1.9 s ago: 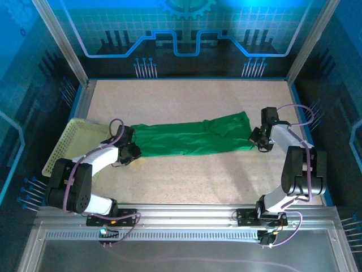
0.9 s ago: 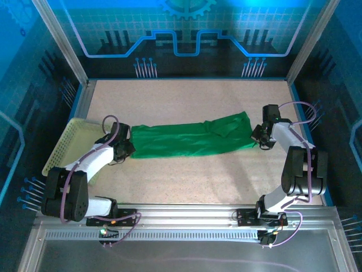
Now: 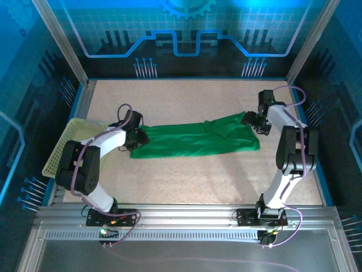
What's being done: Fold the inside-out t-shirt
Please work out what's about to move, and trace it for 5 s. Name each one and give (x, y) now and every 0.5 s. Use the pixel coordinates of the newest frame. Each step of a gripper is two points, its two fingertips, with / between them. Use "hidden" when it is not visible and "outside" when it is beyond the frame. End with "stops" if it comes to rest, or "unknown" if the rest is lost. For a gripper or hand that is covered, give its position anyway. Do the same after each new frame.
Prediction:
green t-shirt: (196, 138) (196, 138) (195, 138) (202, 140) (207, 140) (210, 143) (204, 146) (200, 146) (198, 146) (201, 146) (214, 146)
robot's left gripper: (136, 145)/(145, 141) (133, 147)/(142, 142) (133, 148)/(142, 142) (135, 150)/(145, 144) (148, 140)/(159, 136) (160, 150)/(171, 148) (141, 151)/(152, 147) (138, 150)/(149, 145) (139, 152)/(149, 147) (139, 153)/(149, 148) (154, 159)/(165, 156)
robot's right gripper: (245, 125)/(259, 131) (236, 131)/(251, 136) (239, 132)/(242, 133) (253, 132)/(254, 132) (256, 125)/(256, 125) (262, 128)/(263, 129) (252, 135)/(268, 140) (241, 138)/(258, 146) (239, 142)/(255, 148) (242, 142)/(243, 142) (260, 130)/(260, 130)

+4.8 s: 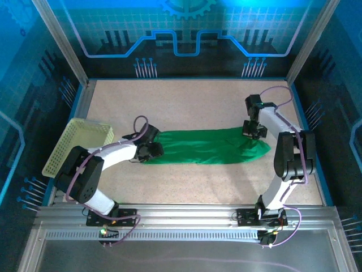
green t-shirt: (206, 146) (214, 145) (209, 145) (199, 147) (193, 149) (190, 149) stops
robot's left gripper: (148, 156)/(159, 152) (148, 150)/(159, 146) (161, 155)/(169, 153) (162, 158)/(169, 155) (161, 159)/(168, 156) (162, 159)/(167, 156) (154, 162)/(162, 158) (157, 151)/(167, 148) (196, 144)/(206, 143) (189, 152)/(198, 151) (154, 160)/(162, 157)
robot's right gripper: (253, 137)/(253, 137) (259, 124)/(260, 124) (237, 120)/(238, 120) (205, 131)/(206, 130) (186, 138)/(186, 138) (179, 140)/(179, 140) (168, 140)/(177, 139) (200, 130)/(212, 130) (210, 134)/(220, 137) (204, 140)/(213, 143) (207, 142)/(215, 145)

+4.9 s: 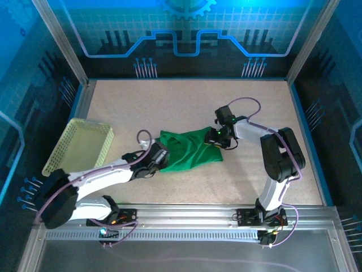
green t-shirt: (188, 150) (187, 151) (187, 150) (186, 150) (186, 150) (186, 150) (186, 150) (187, 150) (191, 154) (196, 159) (197, 158)
robot's left gripper: (156, 161)/(164, 159) (162, 137)/(172, 134) (158, 137)/(160, 136) (146, 138)/(151, 136) (153, 147)/(168, 145) (151, 167)/(156, 165) (146, 161)/(151, 159) (168, 157)/(175, 155) (152, 157)/(159, 154) (158, 138)/(169, 136) (161, 155)/(172, 153)
robot's right gripper: (207, 142)/(215, 145) (203, 136)/(213, 137) (203, 137)/(213, 138) (205, 143)/(215, 144) (206, 140)/(217, 140) (207, 150)/(217, 150) (212, 146)/(222, 147) (195, 129)/(204, 130) (213, 145)/(222, 148) (210, 145)/(223, 146) (218, 155)/(227, 156)

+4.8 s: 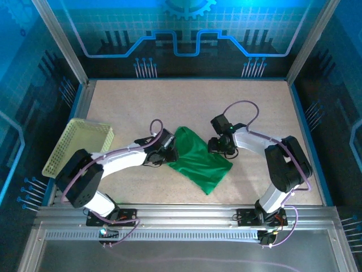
green t-shirt: (198, 160) (195, 155) (192, 156) (194, 155) (196, 153) (197, 152) (197, 152) (195, 147) (193, 131) (191, 104) (190, 106)
robot's left gripper: (164, 158)/(174, 156) (168, 139)/(177, 137) (164, 131)/(177, 128) (166, 137)/(175, 134) (176, 130)/(180, 128) (171, 136)/(181, 132) (176, 134)/(180, 132) (179, 133)/(180, 133) (178, 114)/(178, 113) (173, 77)/(174, 77) (177, 94)/(178, 94)
robot's right gripper: (212, 150)/(224, 151) (218, 168)/(223, 169) (211, 144)/(220, 146) (207, 136)/(211, 136) (208, 126)/(212, 126) (205, 131)/(216, 131) (206, 132)/(209, 132) (207, 131)/(207, 131) (205, 115)/(206, 115) (205, 80)/(206, 80) (206, 98)/(206, 98)

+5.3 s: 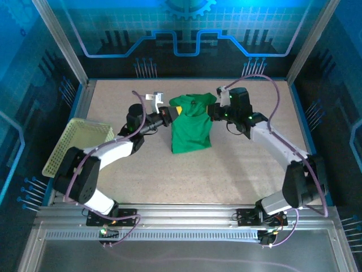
green t-shirt: (192, 122) (195, 118) (193, 94) (192, 94) (193, 122) (193, 138) (193, 138) (196, 136) stops
robot's left gripper: (180, 108)/(180, 108) (181, 109)/(181, 110) (181, 74)/(182, 75) (179, 91)/(179, 91) (182, 125)/(182, 126) (181, 145)/(181, 145) (181, 131)/(182, 131) (181, 129)/(181, 129) (172, 130)/(178, 129) (169, 120)/(178, 119) (172, 130)/(180, 128)
robot's right gripper: (208, 108)/(208, 108) (213, 105)/(214, 105) (206, 76)/(207, 76) (202, 85)/(202, 84) (204, 117)/(204, 116) (208, 135)/(208, 134) (209, 134)/(209, 134) (210, 129)/(211, 129) (209, 129)/(214, 128) (210, 118)/(219, 117) (205, 127)/(212, 128)

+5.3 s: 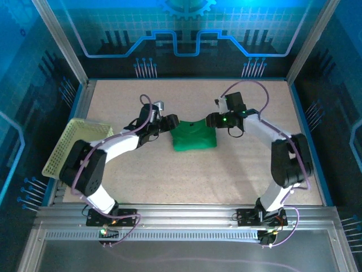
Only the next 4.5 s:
green t-shirt: (194, 135) (210, 126) (227, 117) (246, 109) (257, 104) stops
robot's left gripper: (167, 123)/(177, 120) (142, 132)/(156, 128) (133, 133)/(149, 127) (129, 134)/(146, 128) (127, 133)/(146, 131) (124, 134)/(143, 136) (128, 131)/(147, 136) (125, 129)/(143, 133) (124, 126)/(142, 129) (120, 126)/(138, 127)
robot's right gripper: (208, 122)/(216, 121) (188, 144)/(199, 139) (216, 128)/(228, 126) (246, 115)/(257, 113) (255, 107)/(269, 106) (237, 132)/(256, 131) (231, 133)/(250, 128) (227, 131)/(245, 125) (232, 130)/(250, 127) (232, 129)/(251, 126)

